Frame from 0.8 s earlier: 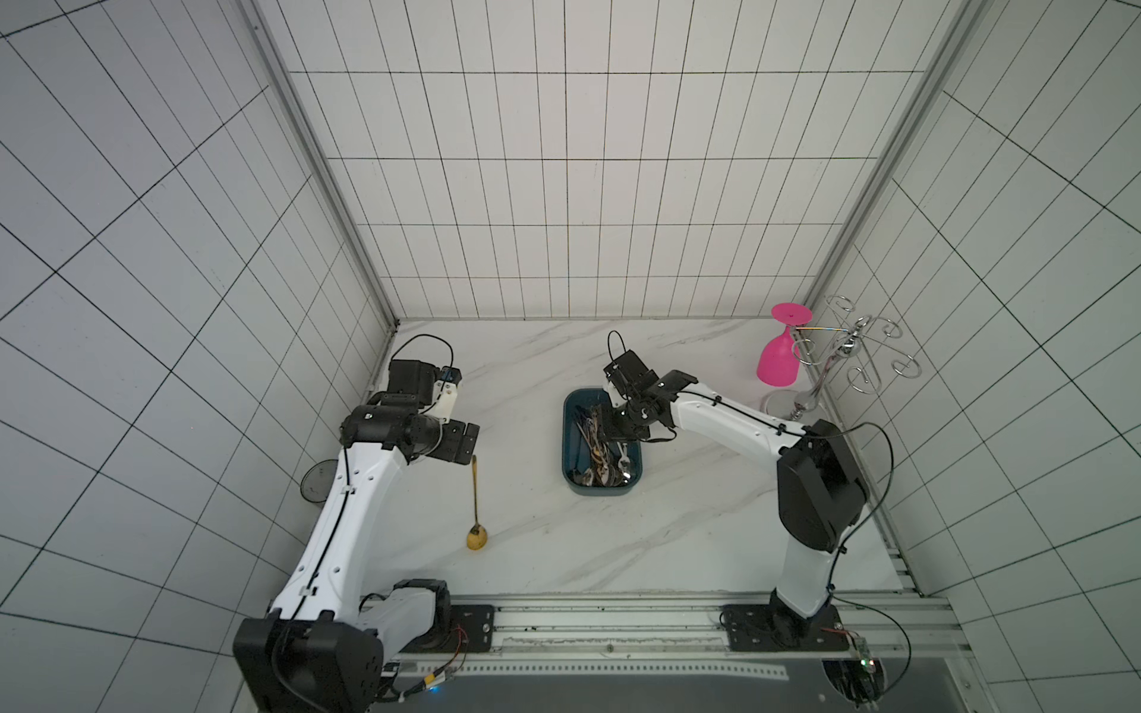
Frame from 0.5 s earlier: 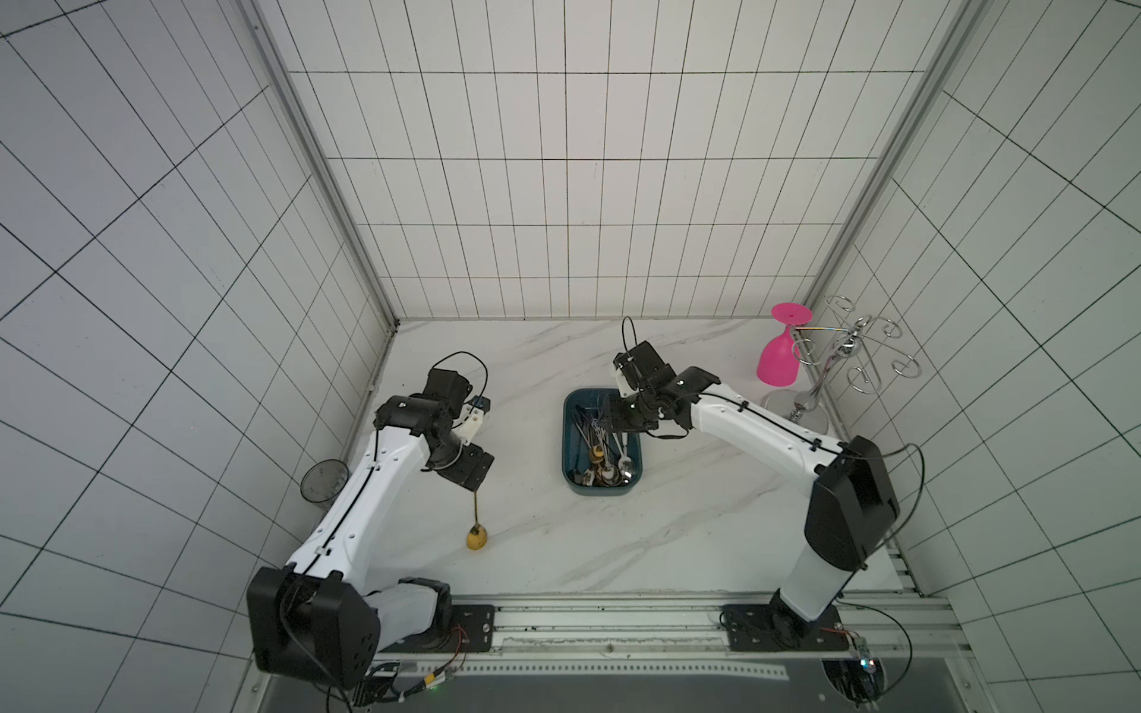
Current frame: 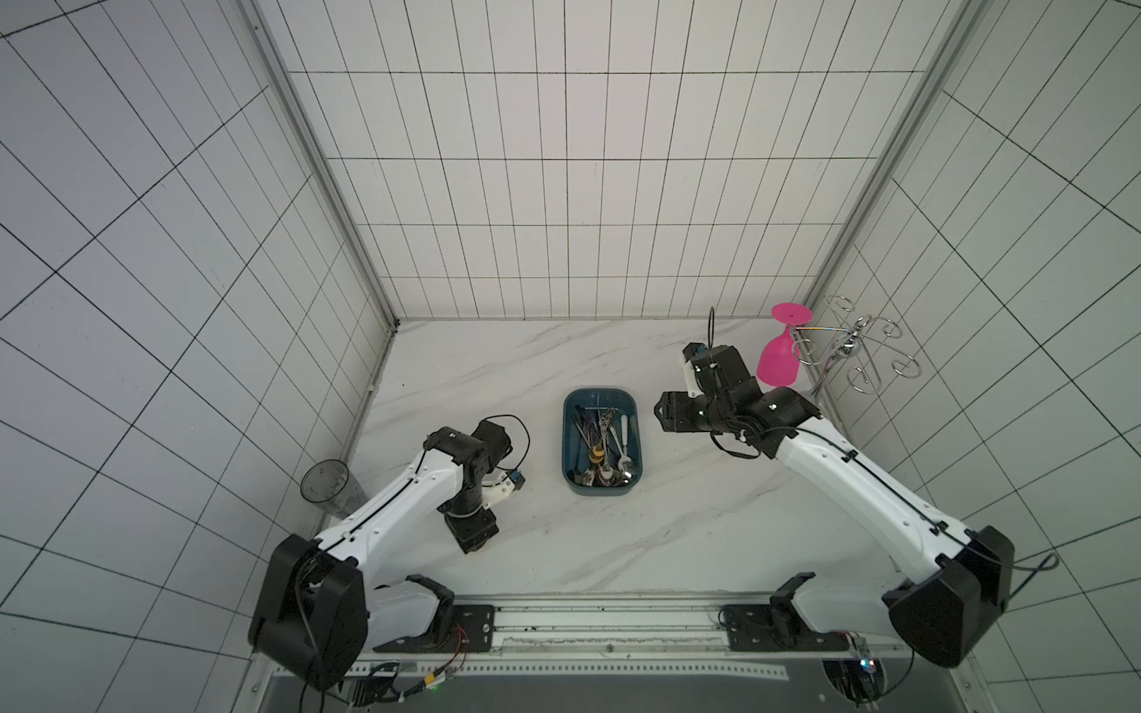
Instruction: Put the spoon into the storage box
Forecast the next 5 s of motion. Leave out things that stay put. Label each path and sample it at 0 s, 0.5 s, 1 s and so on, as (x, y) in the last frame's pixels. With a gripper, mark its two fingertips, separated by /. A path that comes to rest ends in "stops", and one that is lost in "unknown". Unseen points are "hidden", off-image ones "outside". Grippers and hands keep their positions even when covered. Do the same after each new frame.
gold long-handled spoon: hidden hidden (474, 490) (474, 478) (474, 465) (474, 451) (494, 431) (523, 414) (575, 414) (582, 431) (586, 446)
robot's left gripper: (455, 517)/(475, 548) (471, 523)/(472, 565) (462, 496)/(465, 534) (454, 471)/(463, 504) (456, 472)/(460, 501) (459, 480)/(459, 481) (467, 466)/(467, 468) (503, 450)/(504, 452) (564, 446)/(564, 447) (582, 477)/(583, 478) (572, 459)/(593, 488)
robot's right gripper: (653, 411)/(682, 411) (677, 415)/(716, 415) (691, 415)/(733, 416) (695, 417)/(738, 418) (698, 418)/(741, 420) (701, 417)/(743, 419) (699, 418)/(741, 419) (663, 394)/(698, 411) (674, 392)/(709, 407) (707, 403)/(749, 416) (712, 410)/(755, 420)

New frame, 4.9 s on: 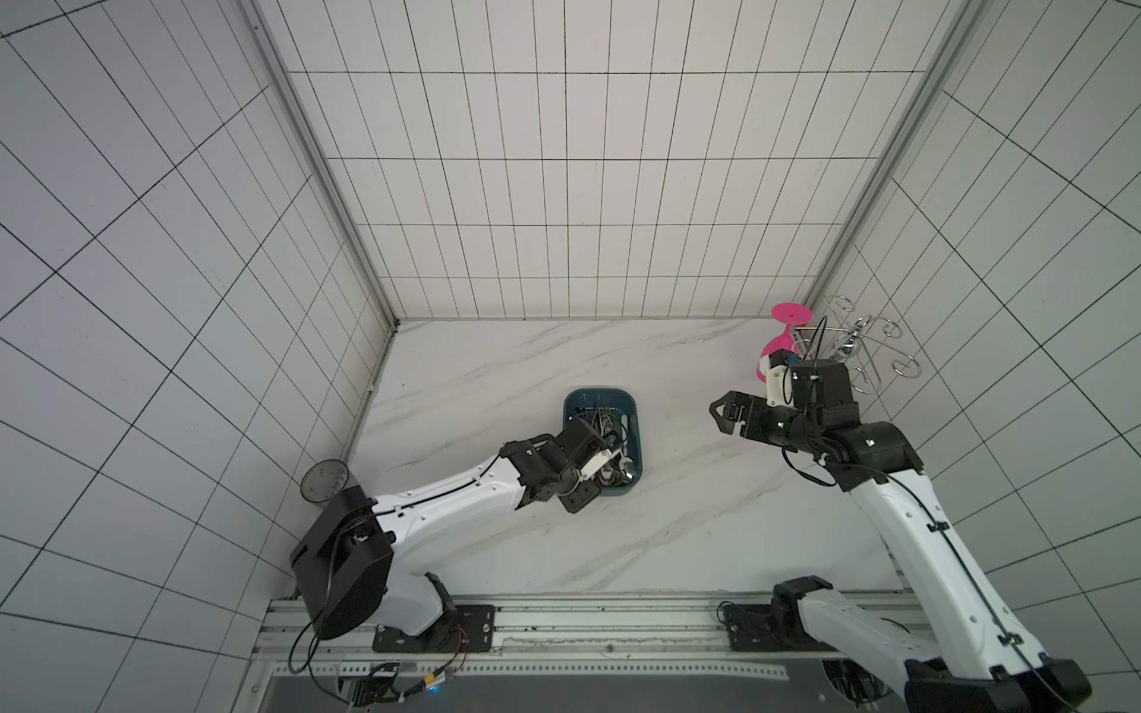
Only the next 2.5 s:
robot's left gripper: (574, 465)/(592, 490) (531, 414)/(568, 442) (462, 387)/(507, 396) (425, 407)/(469, 402) stops
robot's right gripper: (711, 408)/(754, 418) (716, 420)/(763, 424) (722, 421)/(770, 414) (745, 425)/(794, 426) (745, 419)/(793, 421) (740, 417)/(787, 419)

